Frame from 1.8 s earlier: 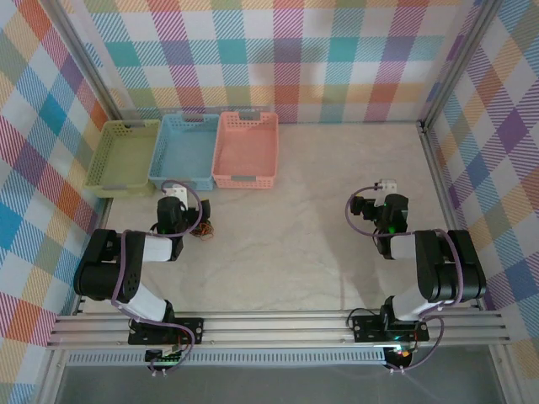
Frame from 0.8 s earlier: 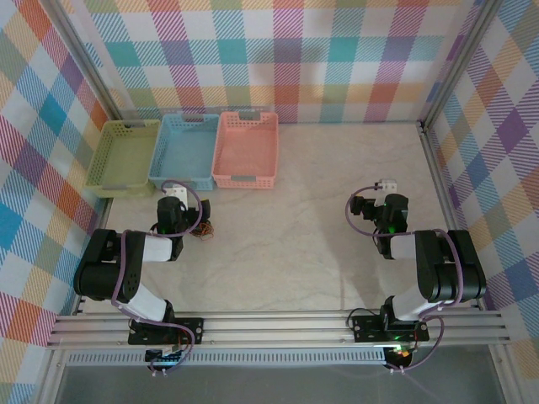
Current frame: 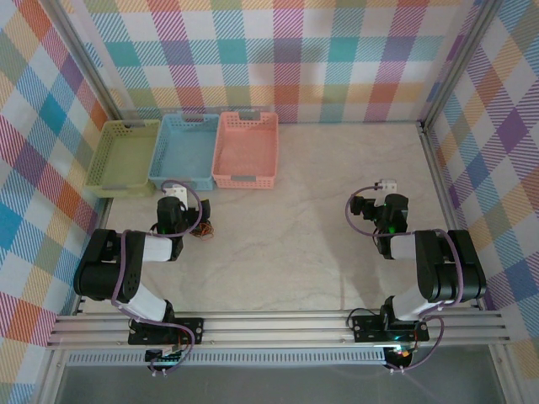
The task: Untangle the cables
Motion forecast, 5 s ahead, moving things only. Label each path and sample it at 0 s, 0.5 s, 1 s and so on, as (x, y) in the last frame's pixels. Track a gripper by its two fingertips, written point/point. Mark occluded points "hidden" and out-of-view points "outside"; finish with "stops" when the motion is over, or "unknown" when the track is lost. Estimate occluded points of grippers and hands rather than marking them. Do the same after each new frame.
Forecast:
green plastic basket: (124, 157) (124, 157) (124, 157) (124, 157) (124, 157) (126, 158) (135, 160) (149, 163) (169, 159) (188, 156) (197, 155)
blue plastic basket: (184, 151) (184, 151) (184, 151) (184, 151) (184, 151) (187, 152) (197, 151) (211, 149) (231, 151) (250, 152) (258, 152)
pink plastic basket: (246, 150) (246, 150) (246, 150) (246, 150) (246, 150) (249, 149) (258, 147) (271, 144) (291, 147) (311, 150) (320, 151)
robot's left gripper: (175, 202)/(202, 201) (158, 181)/(189, 175) (135, 148)/(161, 133) (137, 163)/(156, 151) (145, 166)/(160, 156) (154, 164)/(162, 160) (168, 167)/(173, 164) (184, 165)/(185, 165) (214, 164)/(216, 164) (225, 163)/(227, 163) (224, 163)/(238, 161)
robot's right gripper: (357, 194)/(385, 195) (362, 179)/(391, 180) (339, 182)/(356, 188) (307, 204)/(325, 205) stops

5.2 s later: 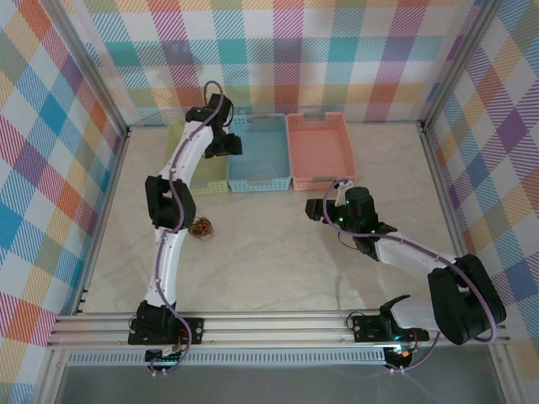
orange cable: (200, 229) (200, 229) (200, 229) (200, 229) (204, 230) (256, 232) (267, 233) stops
green cable: (201, 225) (201, 225) (201, 225) (201, 225) (204, 226) (256, 229) (267, 230) stops
black cable: (200, 227) (200, 227) (200, 227) (200, 227) (203, 229) (255, 231) (266, 232) stops
robot's left gripper: (218, 155)/(236, 153) (183, 184)/(203, 177) (185, 235)/(207, 224) (191, 228)/(211, 219) (198, 229)/(208, 224) (250, 228)/(258, 226) (262, 228)/(278, 228) (254, 216)/(266, 215) (250, 204)/(260, 202) (245, 203)/(256, 201) (242, 200)/(253, 197)
robot's right gripper: (308, 202)/(326, 202) (308, 202)/(326, 202) (307, 201)/(326, 201) (307, 201)/(326, 201) (307, 202)/(326, 202) (308, 202)/(327, 202) (307, 205)/(327, 206) (298, 208)/(312, 206) (276, 223)/(284, 216) (272, 231)/(278, 226) (270, 232)/(275, 228)

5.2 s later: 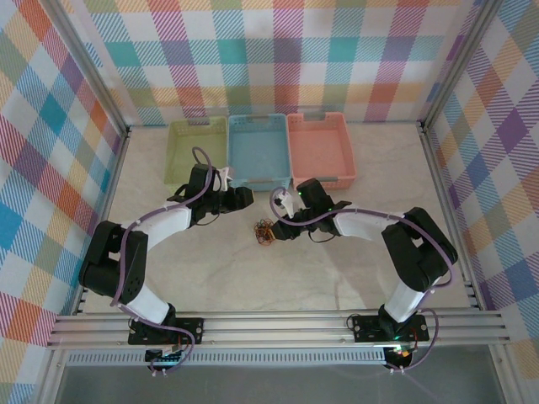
orange cable: (266, 232) (267, 232) (268, 232) (269, 231) (270, 231) (269, 230) (271, 228) (275, 226) (280, 226) stops
green cable: (264, 229) (265, 229) (266, 229) (266, 229) (268, 230) (266, 229) (266, 228) (271, 226) (278, 226) stops
black cable: (264, 232) (265, 233) (266, 233) (266, 233) (268, 234) (266, 233) (266, 232) (271, 231) (277, 231) stops
robot's left gripper: (242, 200)/(253, 197) (242, 200)/(253, 197) (255, 216)/(266, 214) (256, 231)/(268, 229) (260, 231)/(268, 229) (255, 234)/(261, 233) (253, 235)/(257, 234) (252, 230)/(258, 229) (275, 205)/(283, 205) (281, 217)/(287, 217) (283, 220)/(290, 220)
robot's right gripper: (270, 232)/(275, 228) (275, 230)/(275, 230) (276, 226)/(276, 226) (275, 225)/(276, 225) (276, 224)/(277, 224) (283, 220)/(284, 220) (302, 211)/(302, 211) (306, 209)/(306, 209) stops

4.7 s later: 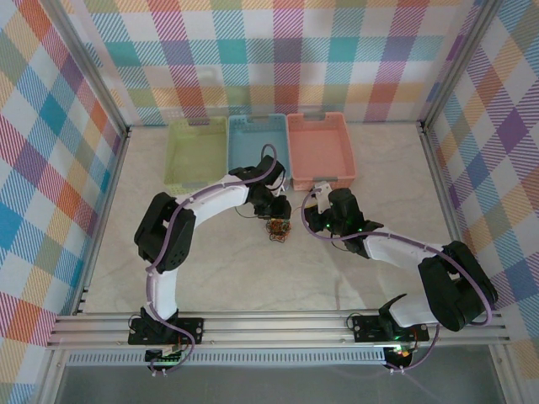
orange cable: (280, 226) (280, 227) (280, 229) (275, 230) (270, 222) (255, 217) (247, 214) (240, 211) (230, 216) (218, 225) (206, 234)
green cable: (278, 226) (279, 226) (279, 227) (273, 228) (266, 220) (248, 216) (231, 215) (215, 215) (205, 218) (199, 221) (192, 225)
black cable: (277, 231) (277, 231) (277, 232) (272, 233) (266, 226) (250, 221) (238, 220) (227, 220) (216, 223) (204, 230) (192, 236)
robot's left gripper: (282, 218)/(288, 218) (285, 220)/(290, 221) (286, 221)/(288, 221) (282, 222)/(282, 222) (270, 214)/(270, 214) (241, 206)/(241, 206) (209, 209)/(209, 209) (179, 211)/(180, 211) (160, 210)/(161, 210) (138, 204)/(138, 204) (176, 198)/(176, 198)
robot's right gripper: (306, 209)/(306, 209) (306, 209)/(306, 209) (306, 209)/(306, 209) (306, 209)/(306, 209) (307, 208)/(308, 208) (311, 205)/(312, 205) (322, 204)/(323, 204) (338, 202)/(338, 202) (353, 204)/(353, 205) (368, 208)/(369, 208) (352, 203)/(362, 207)

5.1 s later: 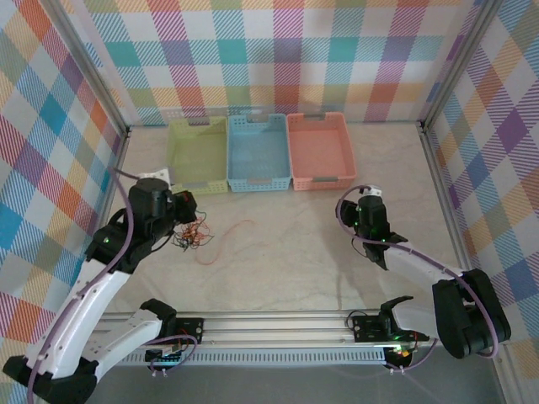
orange cable: (204, 236) (228, 237) (247, 238) (245, 237) (242, 237) (242, 237) (242, 237) (241, 236) (237, 228) (228, 212) (236, 217)
green cable: (191, 226) (222, 228) (243, 227) (243, 226) (242, 226) (242, 226) (242, 226) (243, 226) (233, 221) (210, 209) (186, 206)
black cable: (190, 237) (223, 241) (248, 242) (246, 242) (242, 241) (242, 241) (242, 241) (242, 240) (245, 232) (254, 213) (266, 212)
robot's left gripper: (190, 197)/(190, 197) (218, 198)/(219, 198) (226, 200)/(226, 200) (227, 200)/(228, 200) (228, 200)/(228, 200) (229, 201)/(229, 201) (230, 200)/(231, 200) (231, 201)/(231, 201) (213, 196)/(213, 196) (161, 200)/(162, 200) (131, 204)/(131, 204)
robot's right gripper: (341, 202)/(354, 205) (283, 218)/(293, 208) (263, 252)/(266, 231) (260, 261)/(260, 240) (259, 259)/(259, 245) (258, 256)/(259, 247) (258, 255)/(258, 247) (258, 252)/(258, 248) (263, 243)/(263, 242) (324, 197)/(325, 197) (354, 199)/(355, 199)

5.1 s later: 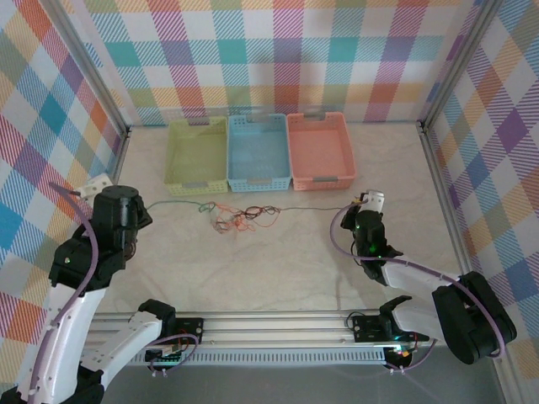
orange cable: (239, 219) (241, 230) (245, 231) (258, 236) (256, 236) (255, 236) (255, 236) (254, 236) (259, 233) (267, 231) (262, 233)
green cable: (181, 205) (163, 220) (171, 217) (228, 225) (238, 221) (241, 222) (243, 223) (246, 225) (233, 238) (250, 240) (256, 266)
black cable: (269, 213) (275, 235) (273, 237) (281, 237) stops
robot's left gripper: (123, 203)/(124, 203) (92, 206)/(92, 205) (108, 200)/(109, 200) (199, 193)/(199, 193) (216, 190)/(216, 190) (220, 191)/(220, 191) (223, 193)/(224, 193) (220, 198)/(220, 198) (209, 212)/(209, 212) (221, 222)/(221, 222) (253, 230)/(253, 230)
robot's right gripper: (357, 201)/(358, 202) (368, 209)/(369, 209) (370, 211)/(370, 211) (341, 200)/(354, 200) (279, 230)/(289, 213) (256, 246)/(260, 224) (252, 236)/(252, 233) (259, 229)/(259, 228) (277, 214)/(277, 214) (290, 204)/(290, 204) (276, 218)/(276, 217)

